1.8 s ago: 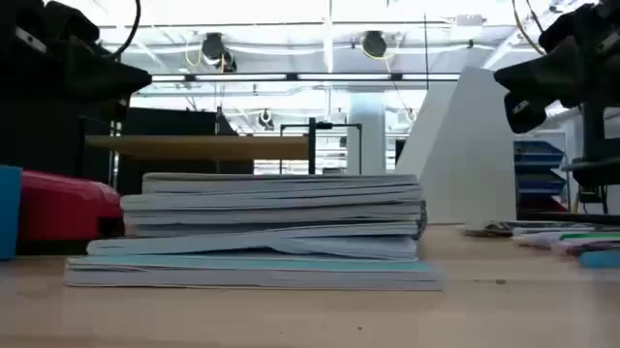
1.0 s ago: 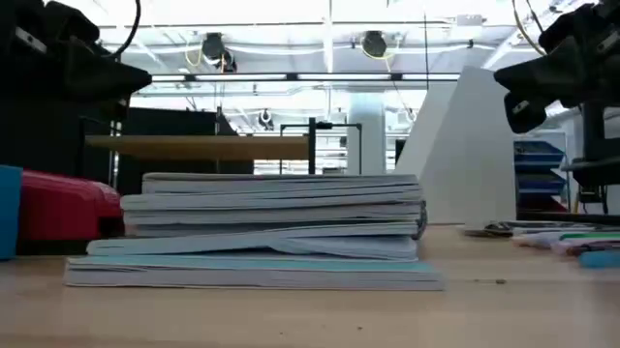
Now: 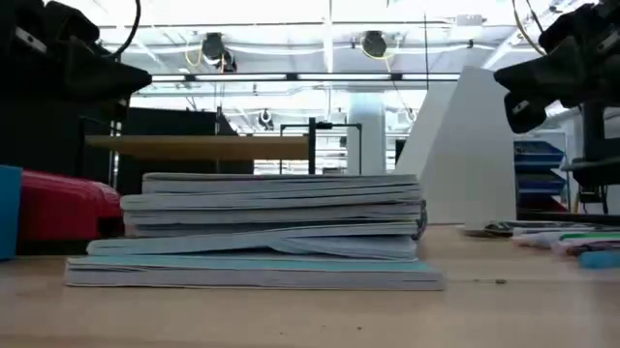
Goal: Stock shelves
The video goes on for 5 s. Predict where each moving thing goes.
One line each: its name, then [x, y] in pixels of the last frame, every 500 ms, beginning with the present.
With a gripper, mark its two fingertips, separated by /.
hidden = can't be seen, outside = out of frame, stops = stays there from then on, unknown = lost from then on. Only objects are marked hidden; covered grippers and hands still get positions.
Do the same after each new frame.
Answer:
right gripper: [494, 74]/[495, 78] [494, 74]/[495, 78] [494, 74]/[495, 78] [494, 74]/[495, 78] [487, 72]/[488, 76] [487, 40]/[486, 49] [494, 0]/[489, 15] outside outside outside outside

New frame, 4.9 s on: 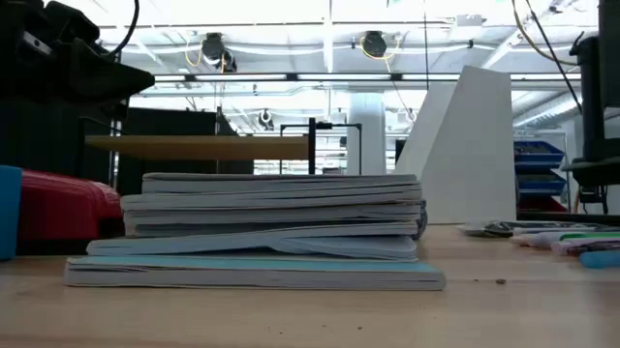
gold wire pen holder: hidden hidden hidden hidden [480, 41] [399, 61] [297, 88] [282, 97] [282, 101] [276, 106] [270, 110]
right gripper: outside outside outside outside [482, 51]/[493, 47] [406, 66]/[414, 65] [312, 85]/[316, 87] [296, 93]/[300, 96] [295, 89]/[300, 93] [285, 74]/[295, 79] [276, 58]/[290, 66]

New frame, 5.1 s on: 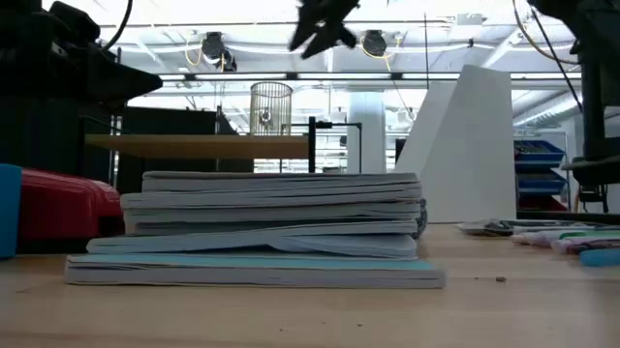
gold wire pen holder: [270, 110] [270, 110] [267, 110] [250, 112] [233, 113] [223, 114] stops
right gripper: [290, 51]/[302, 58] [286, 88]/[297, 93] [284, 113]/[293, 118] [288, 90]/[297, 97] [292, 66]/[301, 75] [333, 45]/[344, 56] [412, 62]/[419, 66] [487, 127]/[483, 124] [511, 189]/[500, 190] [537, 222]/[514, 219] [543, 231]/[517, 223]

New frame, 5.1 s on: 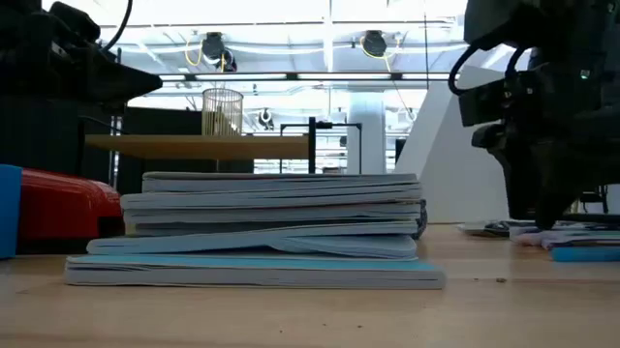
lavender highlighter: [572, 237] [572, 237] [573, 237] [591, 228] [592, 228] [577, 232] [550, 189] [410, 93] [290, 19] [251, 35] [228, 77]
black pen: [533, 230] [533, 230] [533, 230] [537, 230] [537, 230] [521, 231] [512, 232] stops
right gripper: [543, 231]/[516, 223] [545, 237]/[517, 230] [545, 237]/[519, 230] [566, 234]/[532, 231] [565, 234]/[533, 231] [564, 235]/[548, 232] [512, 190]/[507, 188] [392, 85]/[391, 86] [287, 2]/[291, 7] [247, 16]/[250, 23] [226, 45]/[227, 61]

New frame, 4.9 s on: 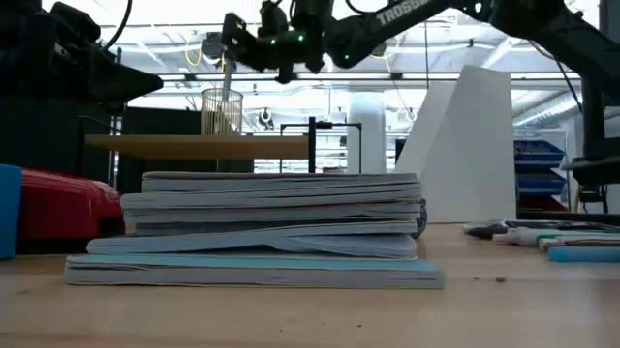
lavender highlighter: [230, 69] [222, 108] stops
black pen: [512, 232] [512, 232] [512, 232] [512, 232] [512, 232] [512, 232] [512, 232] [512, 232] [512, 232] [502, 232] [484, 233]
right gripper: [227, 41]/[228, 55] [222, 64]/[226, 86] [251, 37]/[261, 51] [295, 28]/[307, 40] [387, 93]/[384, 78] [462, 160]/[453, 150] [537, 227]/[522, 221] [538, 232]/[524, 228] [536, 235]/[526, 231] [520, 231]/[511, 227] [496, 226]/[484, 219]

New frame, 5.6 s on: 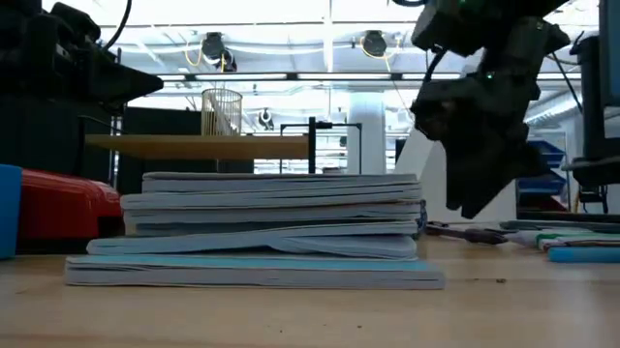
black pen: [462, 234] [464, 234] [467, 233] [475, 228] [471, 218] [436, 226] [415, 230] [415, 230] [417, 228] [421, 225] [425, 221]
right gripper: [468, 218]/[451, 209] [458, 229]/[448, 221] [450, 237]/[445, 231] [452, 233]/[449, 229] [448, 210]/[446, 208] [407, 176]/[415, 180] [378, 165]/[395, 171] [376, 199]/[395, 201] [382, 224]/[396, 223] [381, 215]/[390, 215] [381, 207]/[386, 208]

